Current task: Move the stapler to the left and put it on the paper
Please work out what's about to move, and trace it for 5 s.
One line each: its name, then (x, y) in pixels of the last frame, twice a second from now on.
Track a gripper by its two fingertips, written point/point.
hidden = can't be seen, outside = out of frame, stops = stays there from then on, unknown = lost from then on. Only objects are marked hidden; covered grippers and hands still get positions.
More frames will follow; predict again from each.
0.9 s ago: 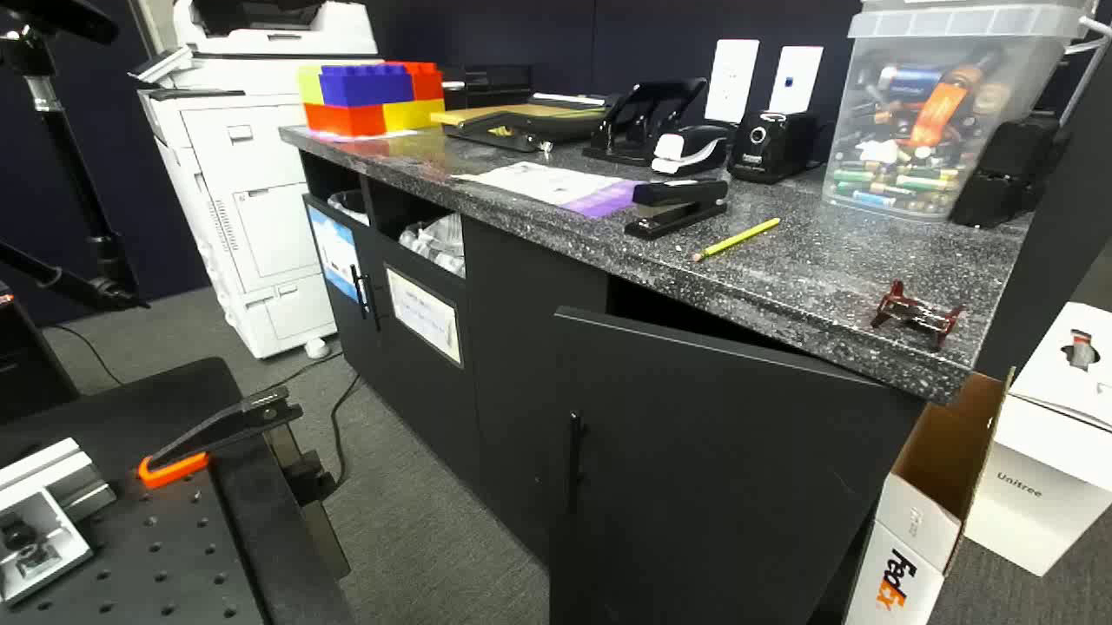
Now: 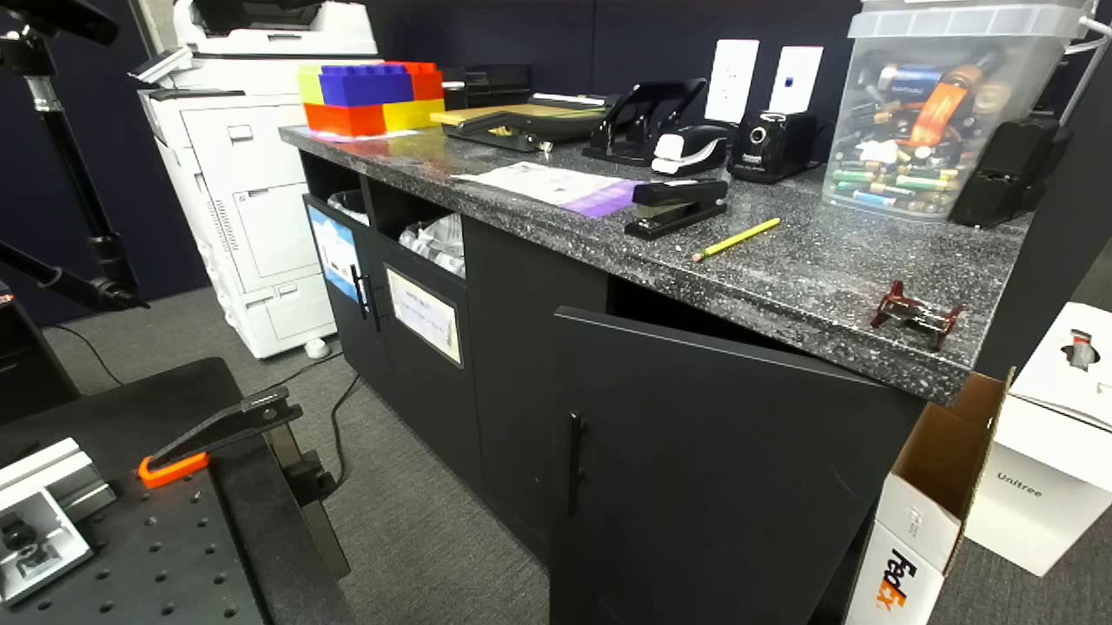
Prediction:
black stapler: (678, 207) (678, 207) (678, 207) (678, 207) (678, 207) (678, 207) (678, 207) (678, 207) (678, 207) (683, 207) (672, 156)
black robot gripper: (226, 21)/(299, 5) (231, 28)/(305, 11) (236, 35)/(310, 17) (349, 35)/(425, 24) (478, 38)/(554, 34) (578, 42)/(657, 41) (628, 85)/(705, 90) (632, 138)/(708, 143) (639, 185)/(708, 190) (660, 192)/(686, 199) (646, 144)/(669, 149)

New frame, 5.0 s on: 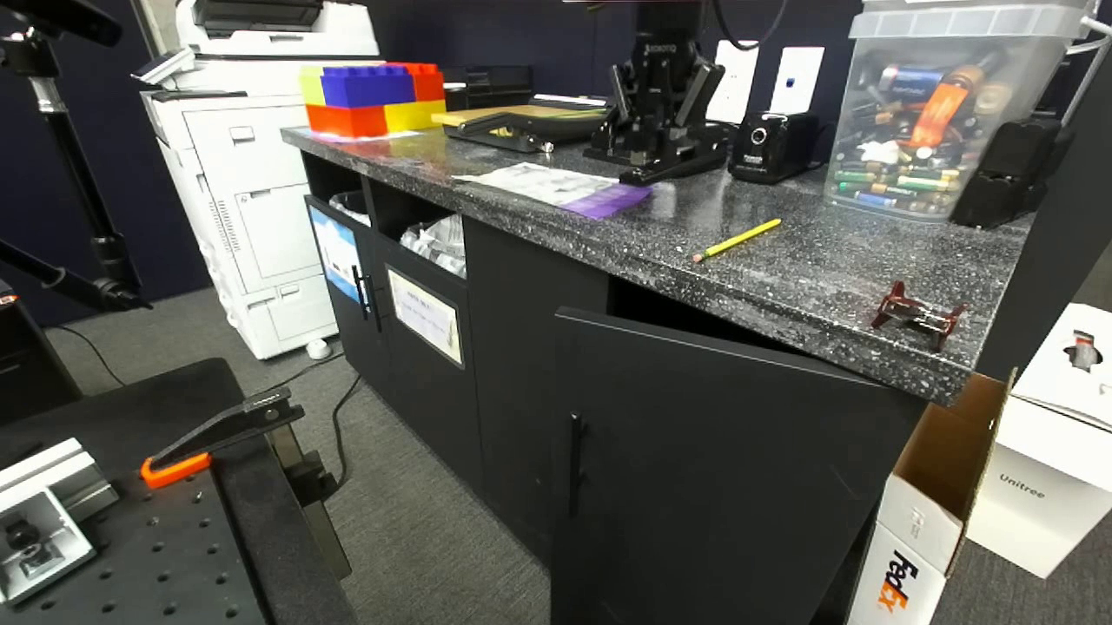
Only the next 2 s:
black stapler: (672, 156) (576, 86) (564, 114) (557, 149) (551, 179)
black robot gripper: (646, 144)/(669, 149) (550, 77)/(566, 81) (539, 104)/(554, 108) (534, 138)/(549, 142) (530, 167)/(544, 172)

